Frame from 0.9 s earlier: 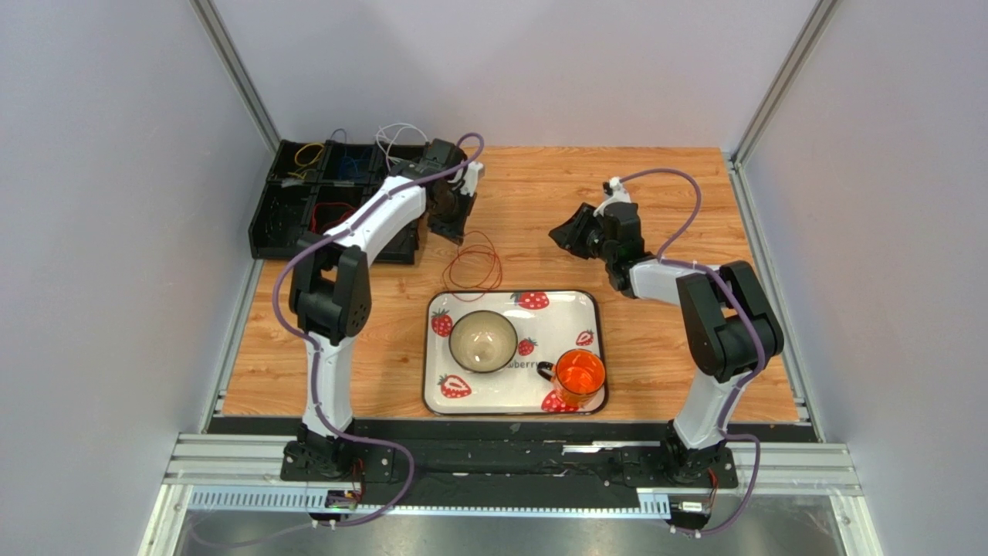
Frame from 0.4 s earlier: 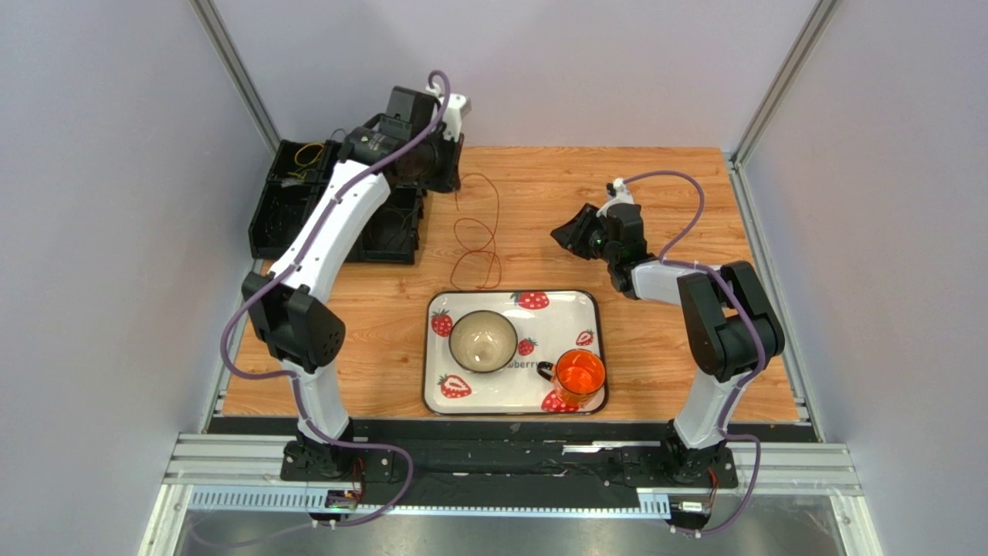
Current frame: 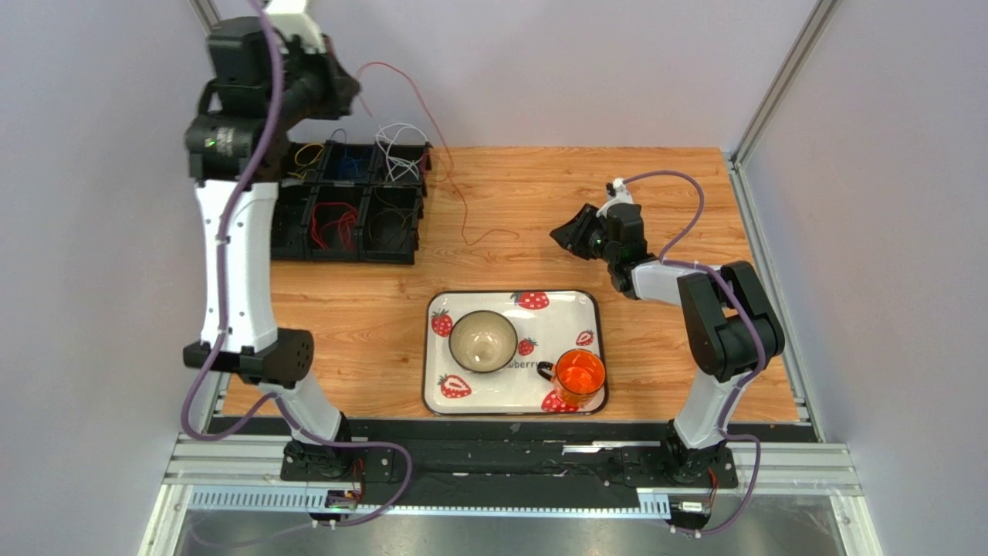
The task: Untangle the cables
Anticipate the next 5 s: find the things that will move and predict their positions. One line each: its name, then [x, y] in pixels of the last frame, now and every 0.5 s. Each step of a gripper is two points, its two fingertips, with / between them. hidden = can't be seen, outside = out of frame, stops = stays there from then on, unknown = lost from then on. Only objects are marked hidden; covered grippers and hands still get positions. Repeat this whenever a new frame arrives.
thin red cable: [442, 161] [373, 119] [328, 178] [315, 109] [295, 115] [286, 144] [294, 148] [326, 159] [335, 190] [335, 198] [338, 204]
robot's left gripper: [362, 85]/[362, 85] [283, 26]/[283, 26] outside outside outside [190, 1]/[190, 1] outside [275, 53]/[275, 53] [288, 113]/[288, 113] [281, 122]/[281, 122] [302, 160]/[302, 160]

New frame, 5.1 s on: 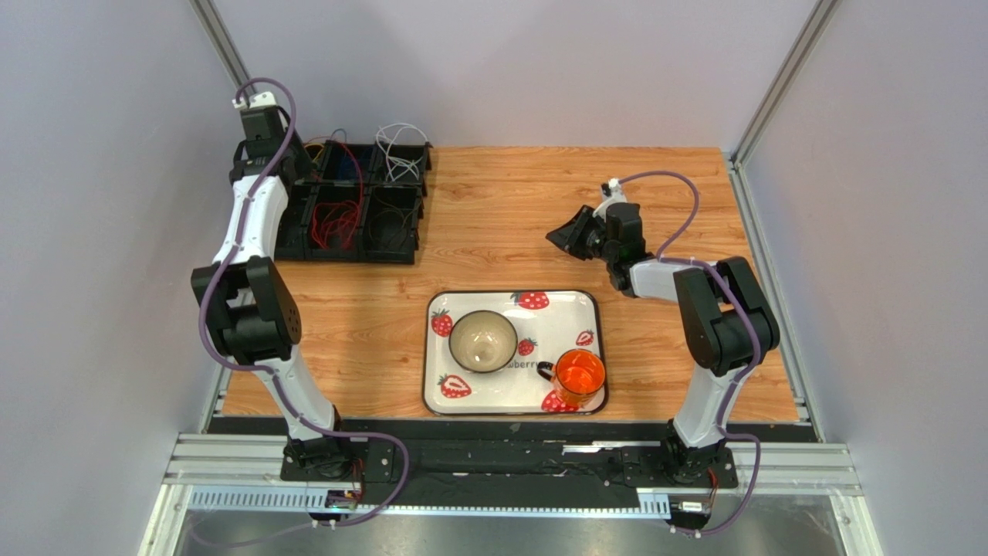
thin red cable: [338, 205] [343, 215] [349, 224] [343, 224] [343, 225] [340, 227] [332, 227] [322, 227] stops
robot's left gripper: [303, 165]/[303, 165] [318, 211]/[318, 211] [331, 233]/[331, 233] [315, 220]/[349, 204] [346, 210]/[381, 210] [333, 219]/[365, 220] [320, 221]/[351, 220] [316, 224]/[344, 220] [307, 223]/[330, 216] [314, 206]/[352, 193] [328, 257]/[367, 247]
robot's right gripper: [549, 234]/[552, 236] [552, 232]/[555, 234] [554, 228]/[556, 229] [553, 227]/[555, 228] [553, 228]/[555, 230] [554, 227]/[556, 228] [554, 228]/[556, 229] [553, 230]/[555, 232] [552, 233]/[554, 234] [547, 239]/[554, 242] [528, 247]/[545, 247]

